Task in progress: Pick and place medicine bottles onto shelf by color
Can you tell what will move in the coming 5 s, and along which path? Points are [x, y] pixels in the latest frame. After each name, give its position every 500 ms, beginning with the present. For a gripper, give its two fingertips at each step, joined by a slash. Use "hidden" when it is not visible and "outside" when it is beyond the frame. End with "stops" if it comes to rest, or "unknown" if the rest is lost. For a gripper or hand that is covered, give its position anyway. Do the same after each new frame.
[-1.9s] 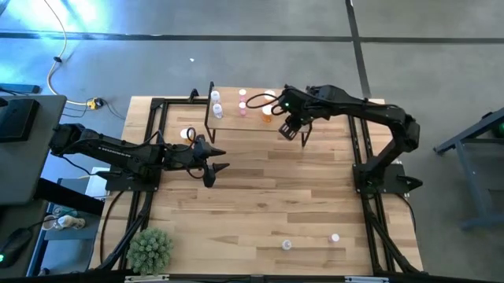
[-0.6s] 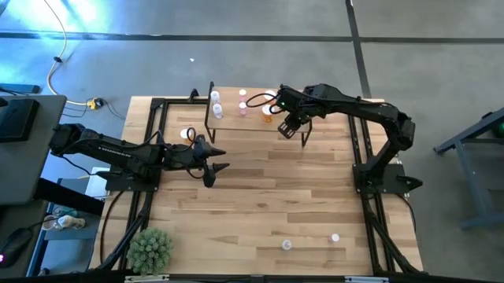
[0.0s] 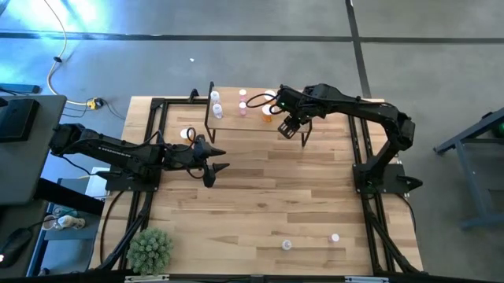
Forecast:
robot's left gripper: [226, 153]/[229, 164] [226, 153]/[229, 164] [226, 153]/[229, 164] [225, 154]/[229, 164] [225, 153]/[229, 163] [224, 152]/[228, 164] [223, 152]/[228, 166] [216, 155]/[222, 168] [199, 144]/[209, 154] [182, 136]/[195, 141] [176, 133]/[191, 135]
robot's right gripper: [291, 124]/[296, 118] [289, 120]/[295, 114] [301, 127]/[306, 120] [305, 139]/[309, 130] [314, 154]/[319, 146] [318, 161]/[324, 154] [319, 152]/[325, 146] stops

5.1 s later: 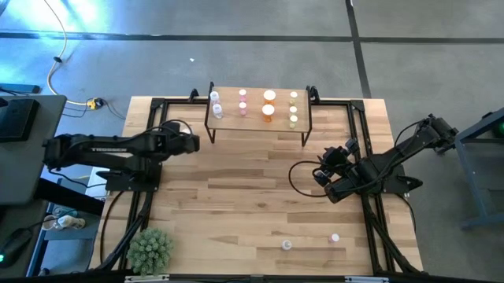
orange pill bottle: [187, 137] hidden hidden hidden hidden hidden hidden hidden [194, 105] [211, 108] [234, 115]
robot's left gripper: [176, 133]/[191, 135] [177, 131]/[192, 132] [178, 133]/[193, 134] [180, 134]/[194, 136] [182, 134]/[191, 135] [181, 131]/[190, 132] [183, 124]/[192, 125] [185, 109]/[194, 111] [189, 99]/[198, 102] [206, 104]/[215, 108] [229, 110]/[238, 115]

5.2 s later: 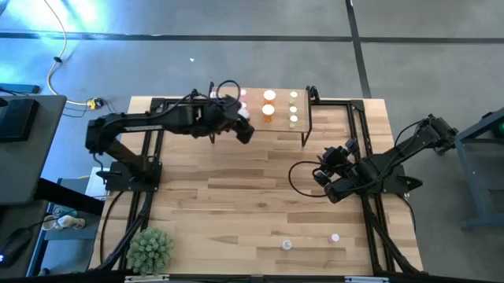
orange pill bottle: [244, 117] [261, 121] [268, 116] [269, 111] [269, 112] [269, 117] stops
robot's left gripper: [240, 112]/[248, 118] [258, 118]/[265, 125] [263, 118]/[270, 124] [263, 112]/[270, 119] [264, 114]/[271, 121] [264, 120]/[270, 127] [264, 116]/[271, 122] [263, 115]/[270, 122] [265, 115]/[273, 122] [266, 112]/[274, 120] [265, 111]/[274, 120]

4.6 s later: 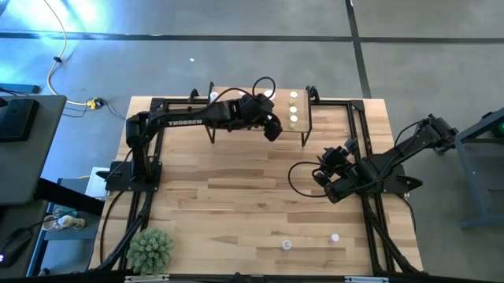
robot's left gripper: [267, 111]/[275, 120] [265, 111]/[274, 120] [266, 109]/[274, 119] [253, 110]/[260, 121] [247, 144]/[252, 156] [247, 165]/[251, 177] [256, 173]/[259, 186] [256, 173]/[260, 186] [257, 172]/[260, 185] stops
robot's right gripper: [318, 156]/[324, 149] [318, 156]/[324, 149] [318, 156]/[324, 149] [316, 158]/[322, 151] [307, 168]/[312, 160] [312, 186]/[315, 178] [329, 212]/[330, 203] [336, 228]/[336, 218] [330, 233]/[331, 223] [336, 240]/[337, 228] [334, 243]/[335, 232]

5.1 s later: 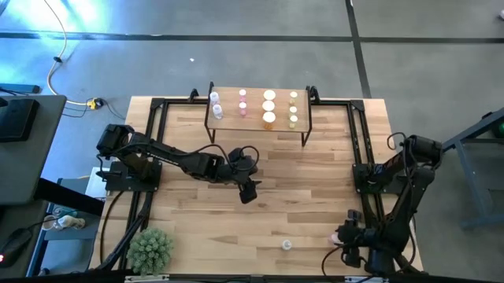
small pink bottle: [334, 238] [334, 238] [331, 235] [313, 217] [292, 205] [280, 193] [274, 188] [269, 184] stops
robot's left gripper: [257, 169]/[261, 181] [257, 169]/[261, 181] [256, 168]/[260, 181] [251, 175]/[254, 187] [247, 181]/[250, 193] [261, 185]/[263, 198] [266, 182]/[267, 195] [266, 178]/[268, 190] [267, 183]/[267, 188] stops
robot's right gripper: [335, 243]/[336, 232] [332, 242]/[333, 232] [332, 240]/[333, 234] [313, 219]/[313, 213] [290, 207]/[290, 201] [277, 198]/[277, 192] [271, 190]/[271, 185] [267, 189]/[267, 183] [267, 188]/[267, 182] [267, 188]/[267, 183] [268, 189]/[268, 178]

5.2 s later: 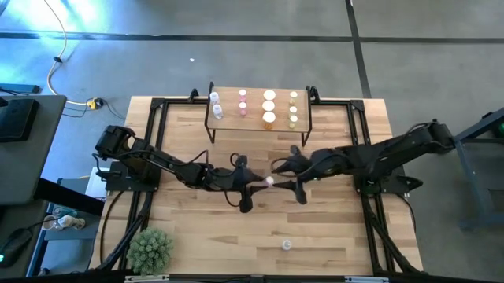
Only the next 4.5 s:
small pink bottle: [269, 182] [257, 156] [246, 131] [247, 126] [247, 122] [245, 120] stops
robot's left gripper: [266, 181]/[267, 187] [257, 155]/[260, 160] [246, 132]/[249, 135] [245, 122]/[249, 126] [246, 122]/[250, 125] [243, 120]/[247, 123] [242, 119]/[246, 122] stops
robot's right gripper: [272, 185]/[272, 174] [289, 175]/[288, 163] stops

